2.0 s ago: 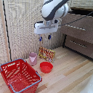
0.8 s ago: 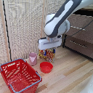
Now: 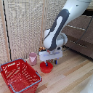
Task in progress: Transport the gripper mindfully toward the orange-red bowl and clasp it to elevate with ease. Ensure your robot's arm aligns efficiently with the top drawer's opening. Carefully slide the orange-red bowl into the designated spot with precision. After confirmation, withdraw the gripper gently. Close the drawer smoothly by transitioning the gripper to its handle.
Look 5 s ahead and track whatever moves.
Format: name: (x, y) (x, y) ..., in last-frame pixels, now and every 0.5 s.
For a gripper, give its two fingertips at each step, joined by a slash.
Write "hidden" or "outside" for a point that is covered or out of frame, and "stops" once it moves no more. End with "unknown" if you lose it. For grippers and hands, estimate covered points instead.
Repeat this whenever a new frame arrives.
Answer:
orange-red bowl: (46, 67) (46, 67) (46, 67) (45, 67) (44, 67) (45, 60) (45, 53) (46, 44) (46, 35) (48, 22) (53, 11)
gripper: (57, 63)/(49, 65) (57, 68)/(48, 69) (57, 67)/(48, 69) (54, 68)/(50, 68) (52, 66)/(51, 66) (52, 60)/(52, 60) (53, 52)/(53, 52) (53, 43)/(53, 43) (54, 34)/(54, 34) (55, 22)/(55, 22) (61, 11)/(60, 11)

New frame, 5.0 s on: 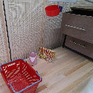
orange-red bowl: (53, 11) (61, 7) (70, 4) (79, 1) (80, 5) (82, 10) hidden hidden hidden hidden hidden
gripper: (61, 11)/(60, 11) (69, 3)/(68, 3) outside outside outside (92, 10)/(91, 10) (91, 12)/(91, 12) outside/(88, 12) outside/(89, 3) outside/(88, 1) outside/(87, 4)

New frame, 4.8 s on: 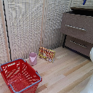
gripper: outside/(87, 3) outside/(86, 4) (92, 4)/(80, 6) (89, 3)/(78, 7) (87, 4)/(76, 9) (83, 7)/(73, 13) (81, 8)/(71, 15) (82, 7)/(73, 16) (79, 9)/(71, 19) (71, 18)/(65, 27) (69, 20)/(65, 29)

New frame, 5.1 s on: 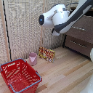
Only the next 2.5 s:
brown drawer with metal handle: (78, 26) (78, 26) (78, 26) (78, 26) (81, 25) (83, 24)
gripper: (69, 20)/(65, 29) (71, 23)/(67, 32) (76, 25)/(72, 33) (76, 26)/(74, 30) (77, 26)/(76, 27) (80, 24)/(80, 25)

